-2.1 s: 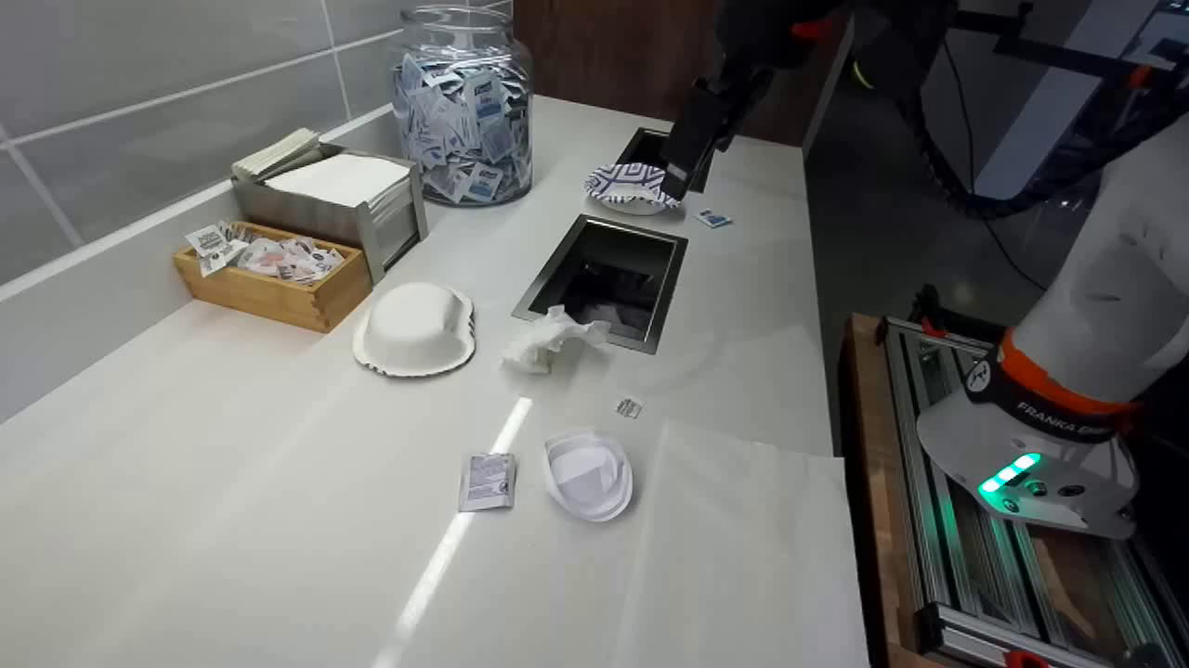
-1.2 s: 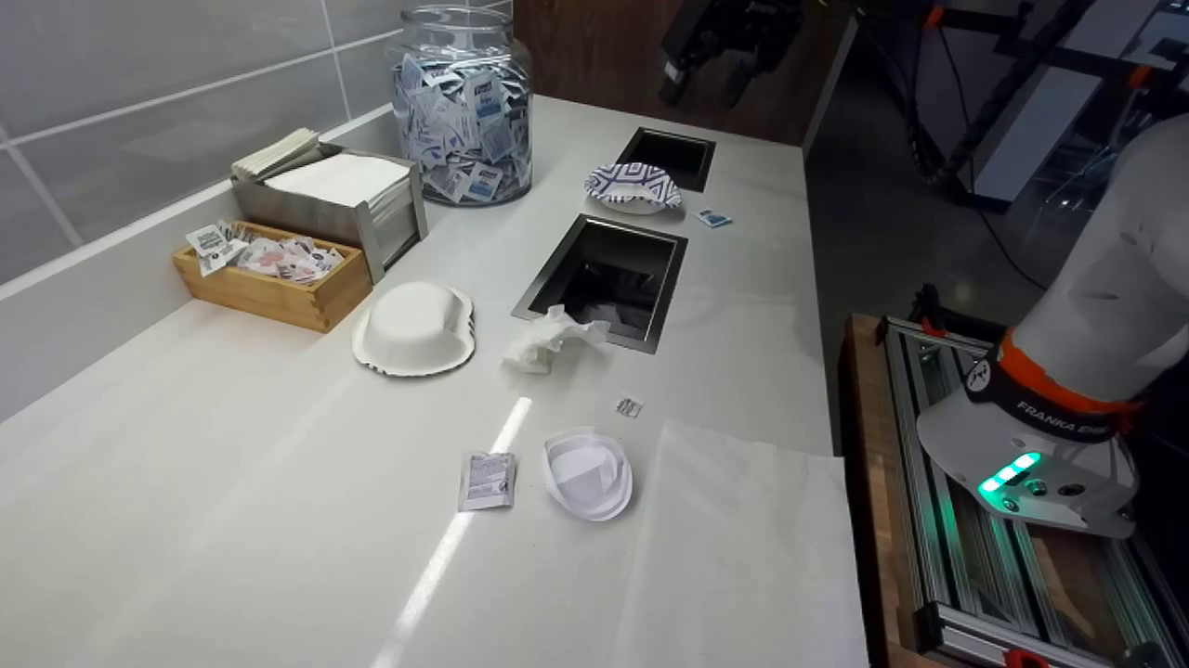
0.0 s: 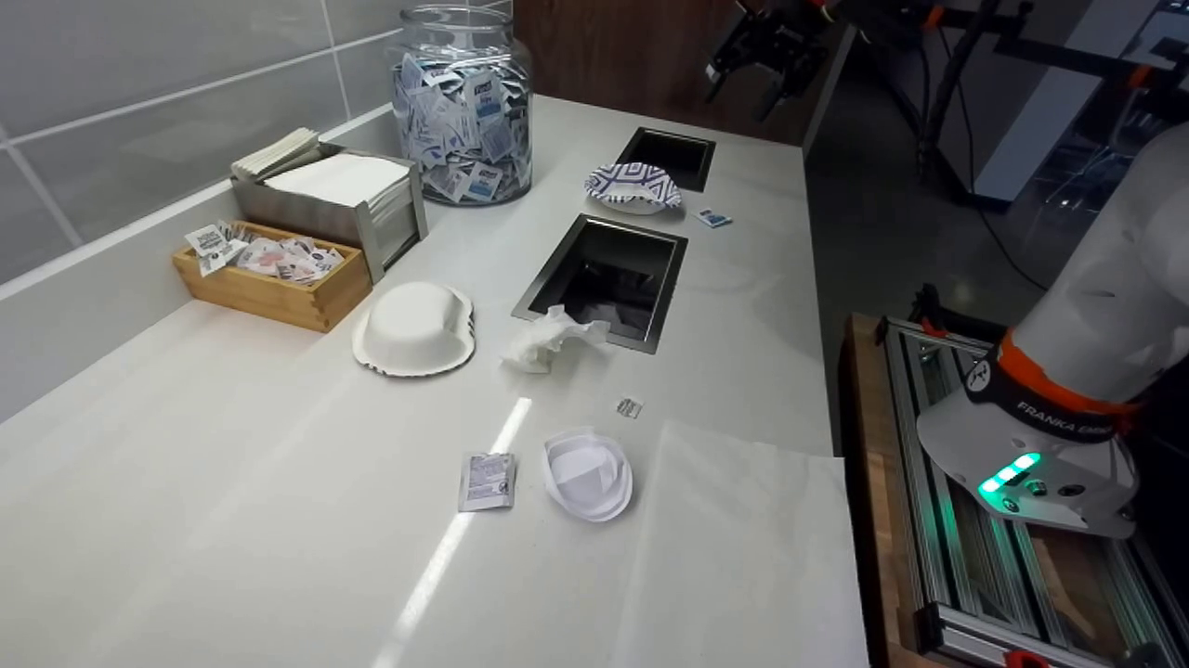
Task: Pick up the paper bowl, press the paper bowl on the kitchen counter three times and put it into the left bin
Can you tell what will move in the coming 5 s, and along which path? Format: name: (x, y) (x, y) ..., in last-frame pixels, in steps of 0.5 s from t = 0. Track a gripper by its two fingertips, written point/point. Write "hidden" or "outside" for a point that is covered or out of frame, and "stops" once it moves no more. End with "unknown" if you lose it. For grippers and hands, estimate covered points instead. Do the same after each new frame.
gripper: (753, 118)/(705, 103) (758, 119)/(718, 116) (730, 109)/(691, 112) (727, 113)/(688, 117) (709, 121)/(674, 130) (682, 135)/(651, 148) (652, 154)/(628, 169) (635, 173)/(626, 179) (632, 173)/(631, 174) (643, 157)/(642, 157) (665, 124)/(664, 125)

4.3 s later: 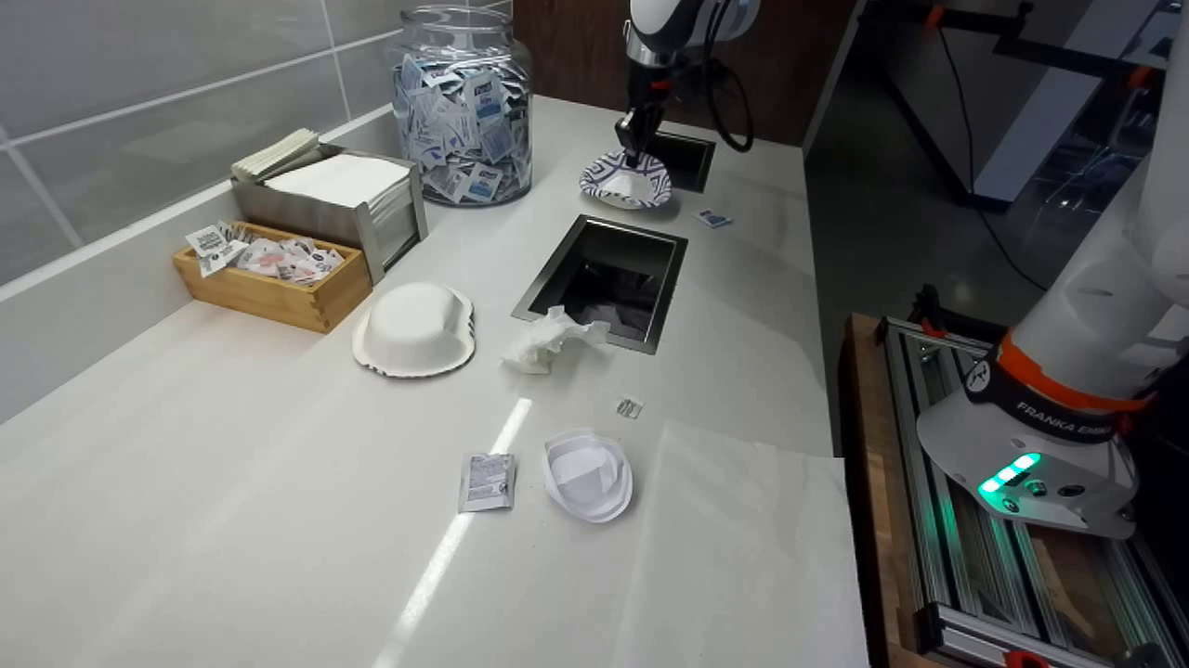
purple patterned paper bowl: (626, 180) (634, 176) (641, 172) (645, 172) (640, 178) (639, 180) (639, 181) (637, 174) (654, 152) (664, 151) (668, 165)
gripper: (633, 165)/(633, 166) (666, 128)/(666, 128) (657, 137)/(656, 138) (640, 149)/(639, 151) (636, 159)/(636, 161) (634, 168)/(633, 169) (633, 173)/(633, 174) (631, 153)/(630, 154) (652, 127)/(651, 128) (685, 143)/(684, 143) (690, 165)/(689, 165)

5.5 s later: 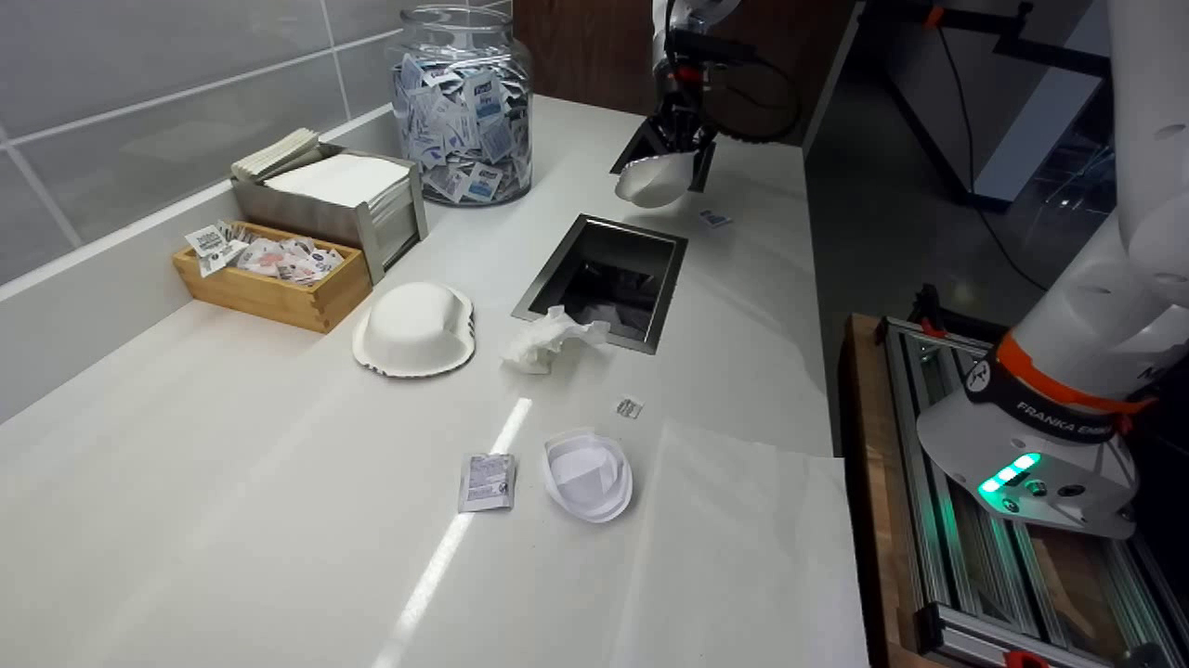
purple patterned paper bowl: (656, 178) (652, 187) (649, 188) (645, 188) (640, 185) (640, 166) (638, 158) (629, 163) (617, 162) stops
gripper: (683, 183)/(682, 182) (681, 195)/(679, 195) (672, 198)/(670, 198) (671, 204)/(669, 204) (668, 202)/(667, 202) (668, 164)/(666, 164) (661, 149)/(660, 149) (646, 144)/(645, 145) (636, 136)/(635, 137) (629, 135)/(628, 136) (632, 151)/(631, 152)

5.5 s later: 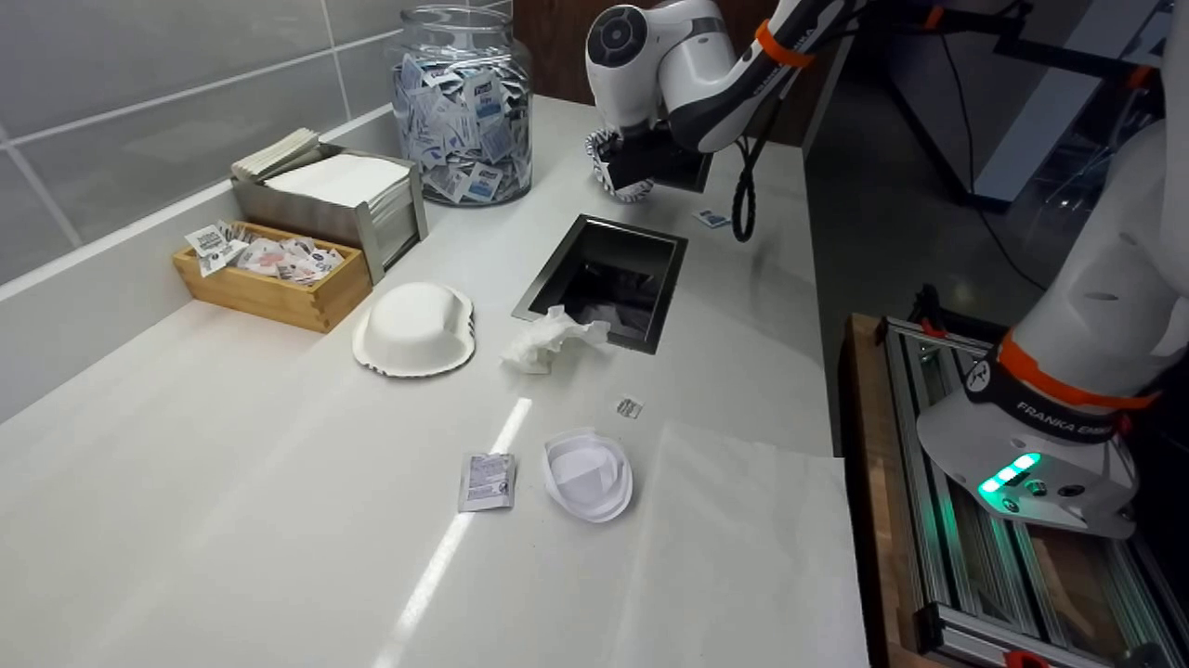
purple patterned paper bowl: (622, 165) (626, 165) (628, 165) (625, 165) (610, 162) (616, 143) (596, 168) (632, 157) (633, 169) (625, 196) (611, 336)
gripper: (636, 160)/(635, 160) (638, 164)/(637, 164) (638, 165)/(637, 166) (636, 165)/(635, 166) (631, 146)/(630, 147) (639, 134)/(638, 134) (604, 173)/(603, 173) (654, 155)/(652, 155) (651, 166)/(650, 166) (644, 176)/(641, 176) (654, 171)/(628, 171)

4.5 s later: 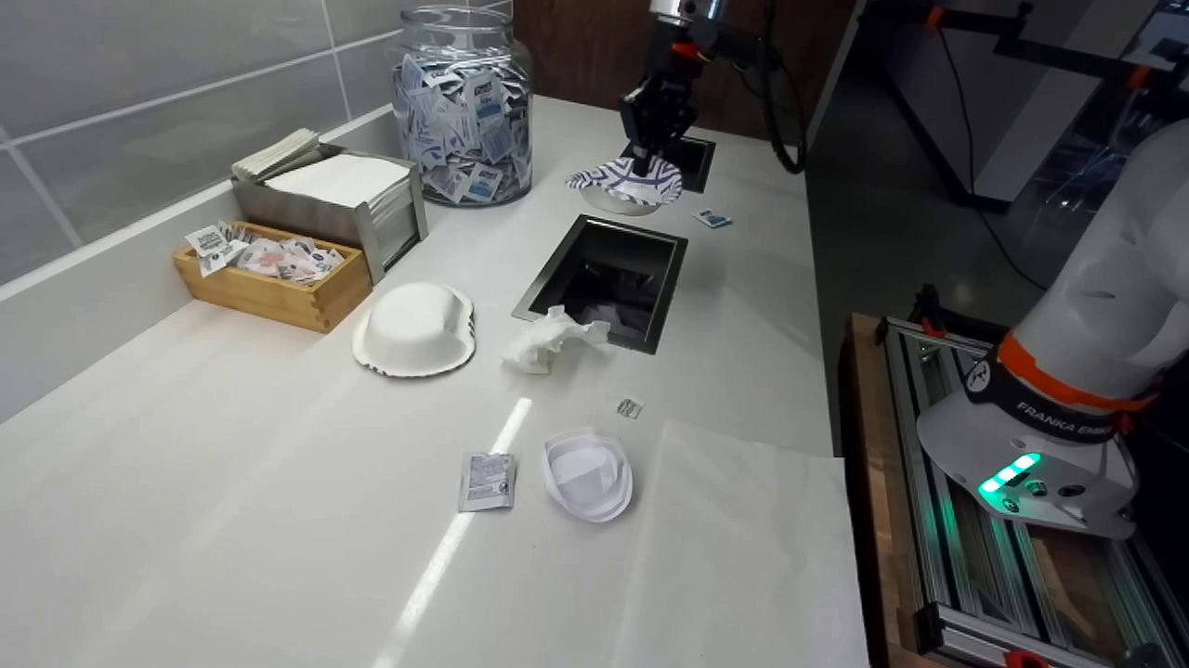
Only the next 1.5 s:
purple patterned paper bowl: (626, 186) (611, 336) stops
gripper: (644, 176)/(641, 176) (653, 172)/(629, 172) (666, 150)/(624, 151) (694, 85)/(649, 86)

